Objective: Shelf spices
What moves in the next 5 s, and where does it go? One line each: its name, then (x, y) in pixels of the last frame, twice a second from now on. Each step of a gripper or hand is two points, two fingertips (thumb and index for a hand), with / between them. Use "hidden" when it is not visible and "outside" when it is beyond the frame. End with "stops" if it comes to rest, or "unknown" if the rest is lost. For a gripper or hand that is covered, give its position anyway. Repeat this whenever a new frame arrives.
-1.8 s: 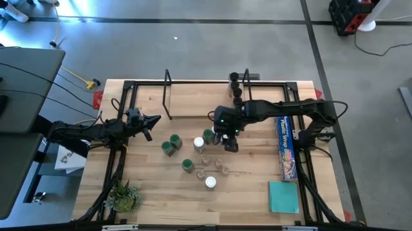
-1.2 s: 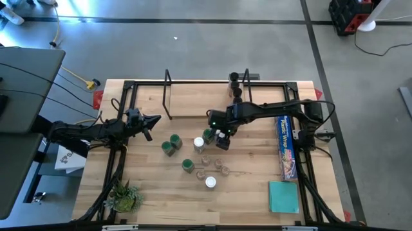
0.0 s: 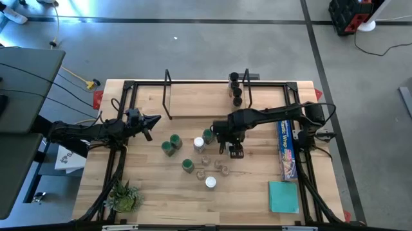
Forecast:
white-capped spice jar: hidden (243, 150) (236, 147) (232, 146) (231, 146) hidden hidden (218, 84) (218, 84) stops
robot's right gripper: (234, 151)/(233, 143) (241, 150)/(247, 144) (231, 146)/(239, 143) (228, 147)/(236, 140) (233, 151)/(228, 140) (234, 151)/(229, 140) (238, 147)/(237, 139) (218, 92)/(221, 85) (220, 86)/(221, 80) (220, 85)/(222, 78) (220, 83)/(220, 74)

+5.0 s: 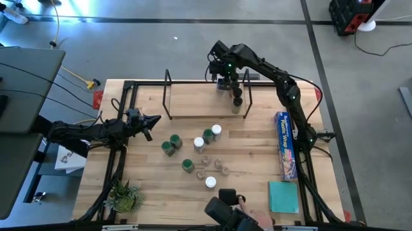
white-capped spice jar: (216, 133) (216, 133) (216, 133) (216, 133) (216, 133) (216, 133) (216, 133) hidden (222, 94) stops
human hand: (234, 209)/(240, 198) (233, 215)/(238, 203) (233, 221)/(237, 208) outside outside outside outside outside (236, 230)/(242, 223) (236, 229)/(243, 218) outside
robot's right gripper: (220, 83)/(220, 74) (224, 81)/(222, 72) (222, 82)/(220, 72) (214, 123)/(208, 115) (217, 132)/(211, 124) (221, 136)/(216, 127) (218, 136)/(214, 130) (215, 112)/(213, 104) (221, 96)/(222, 89) (220, 94)/(221, 84) (222, 92)/(224, 82)

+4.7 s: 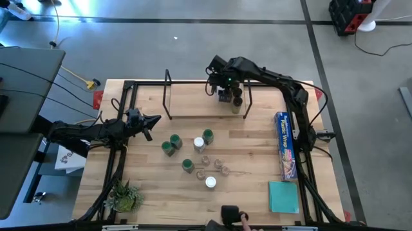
human hand: (236, 228)/(243, 215) outside outside outside (227, 230)/(236, 221) outside (228, 230)/(236, 224) outside outside outside outside
robot's right gripper: (221, 93)/(222, 83) (222, 89)/(224, 80) (207, 90)/(208, 83) (210, 89)/(210, 88) (215, 84)/(215, 84) (210, 92)/(210, 92) (216, 87)/(216, 87) (215, 80)/(215, 80) (225, 82)/(225, 82) stops

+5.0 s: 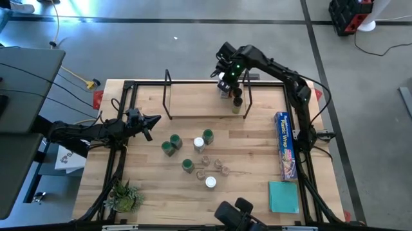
robot's right gripper: (225, 84)/(225, 84) (222, 86)/(222, 86) (223, 84)/(223, 84) (222, 82)/(222, 82) (208, 110)/(208, 110) (195, 143)/(195, 136) (193, 147)/(197, 134) (194, 148)/(196, 135) (195, 150)/(197, 138) (195, 149)/(197, 141) (191, 136)/(190, 129)

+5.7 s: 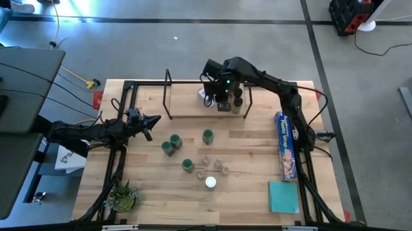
white-capped spice jar: (207, 98) (207, 94) (207, 97) (207, 100) (207, 108) (217, 129) (236, 158) (241, 166) (239, 163) (236, 161) (232, 162)
robot's right gripper: (216, 103)/(216, 101) (207, 98)/(207, 93) (203, 99)/(209, 89) (204, 104)/(208, 95) (204, 107)/(208, 102) (212, 139)/(216, 133) (244, 164)/(251, 160) (236, 168)/(243, 166) (234, 167)/(243, 165) (231, 162)/(240, 160) (221, 148)/(227, 143)

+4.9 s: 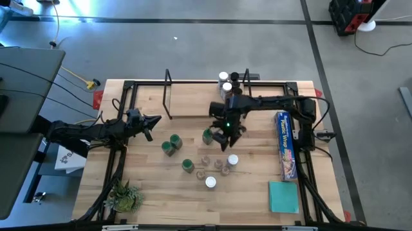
robot's right gripper: (223, 151)/(230, 148) (208, 123)/(209, 114) (216, 92)/(214, 81) (222, 82)/(222, 76) (225, 85)/(226, 85) (224, 86)/(224, 86) (224, 85)/(224, 85) (224, 83)/(224, 83) (223, 78)/(223, 78) (220, 89)/(220, 89) (224, 90)/(224, 90)

